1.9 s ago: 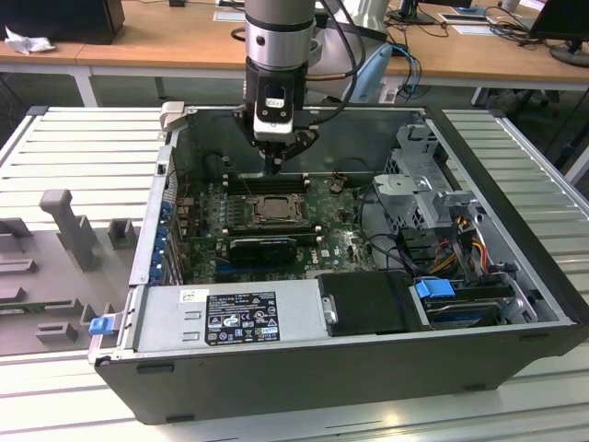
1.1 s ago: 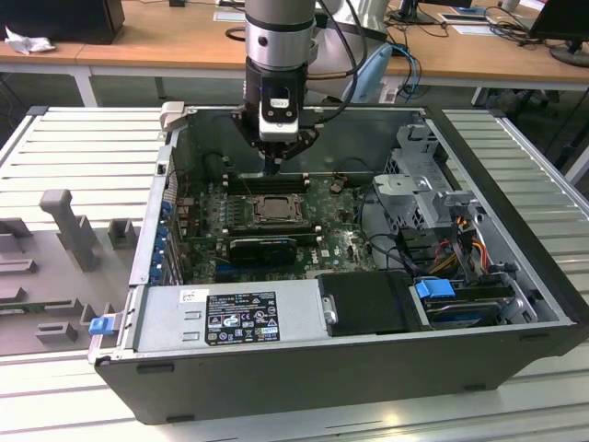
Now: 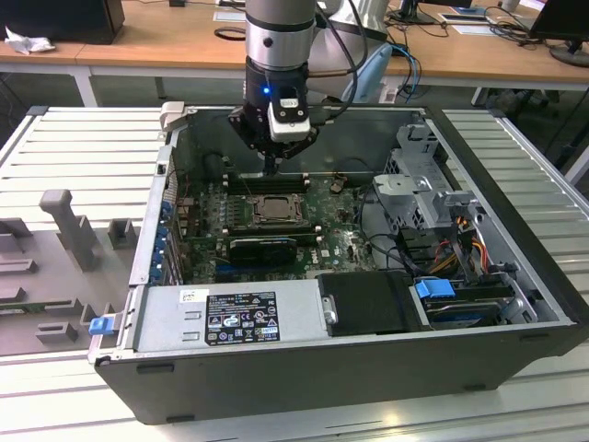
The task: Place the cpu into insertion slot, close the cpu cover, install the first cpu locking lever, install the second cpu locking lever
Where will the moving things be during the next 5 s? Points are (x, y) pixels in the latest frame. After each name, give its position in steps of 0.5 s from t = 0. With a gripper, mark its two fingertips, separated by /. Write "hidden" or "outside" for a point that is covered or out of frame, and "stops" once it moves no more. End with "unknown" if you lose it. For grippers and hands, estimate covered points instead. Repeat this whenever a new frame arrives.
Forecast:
gripper: (271, 174)/(271, 174) (271, 174)/(270, 174) (270, 174)/(270, 174) (267, 174)/(267, 174) (266, 175)/(266, 175) (267, 175)/(266, 175) (265, 176)/(265, 176) (249, 179)/(249, 179) (235, 181)/(235, 181) (228, 178)/(228, 178) (232, 175)/(231, 175)

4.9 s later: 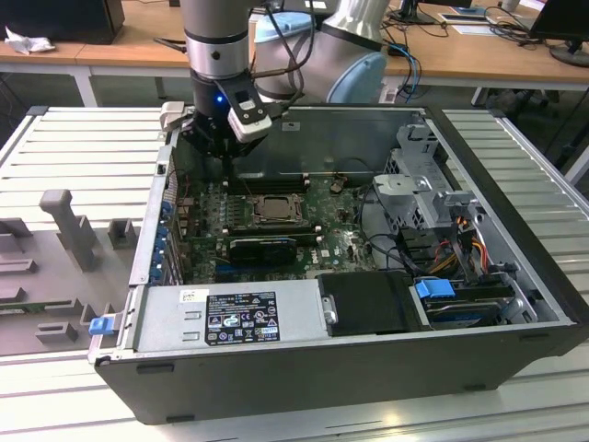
first metal CPU locking lever: (246, 185) (251, 186) (257, 187) (262, 188) (265, 189) (266, 190) (268, 192) stops
gripper: (229, 175)/(229, 175) (249, 177)/(248, 177) (267, 180)/(267, 180) (272, 180)/(271, 180) (273, 181)/(272, 181) (278, 183)/(278, 183) (282, 186)/(281, 186) (284, 188)/(284, 188) stops

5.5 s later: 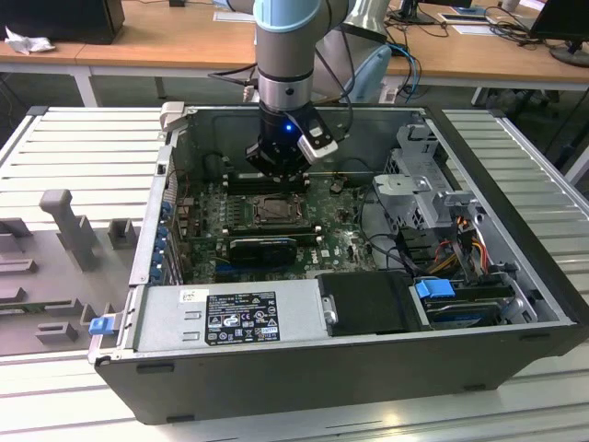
gripper: (284, 192)/(284, 192) (284, 194)/(284, 194) (284, 195)/(284, 195) (284, 194)/(283, 194) (284, 191)/(284, 191) (284, 186)/(284, 186) (285, 187)/(284, 187) (285, 188)/(284, 188) (285, 190)/(285, 190) (286, 179)/(286, 179) (286, 181)/(286, 181)

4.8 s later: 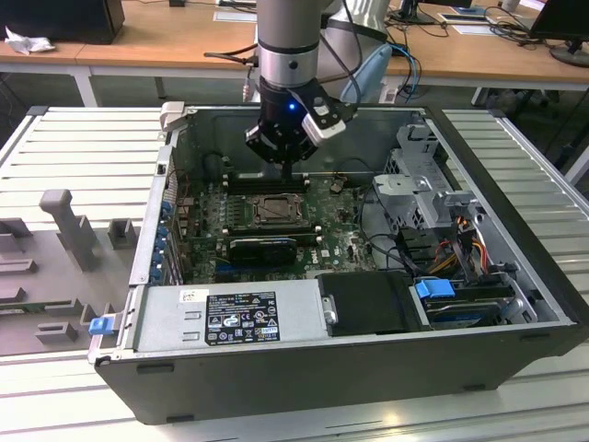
gripper: (286, 179)/(286, 179) (287, 185)/(286, 185) (287, 186)/(287, 186) (288, 185)/(287, 185) (288, 187)/(288, 187) (288, 189)/(288, 189) (288, 190)/(288, 190) (288, 191)/(287, 191) stops

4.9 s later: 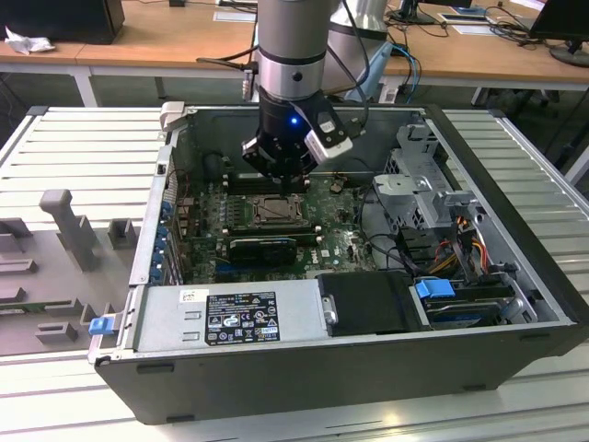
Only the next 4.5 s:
gripper: (285, 194)/(285, 194) (284, 199)/(284, 199) (283, 208)/(282, 208) (274, 211)/(273, 212) (271, 216)/(270, 216) (265, 219)/(265, 219) (261, 220)/(260, 221) (258, 222)/(258, 222) (253, 225)/(253, 225) (253, 225)/(253, 225)

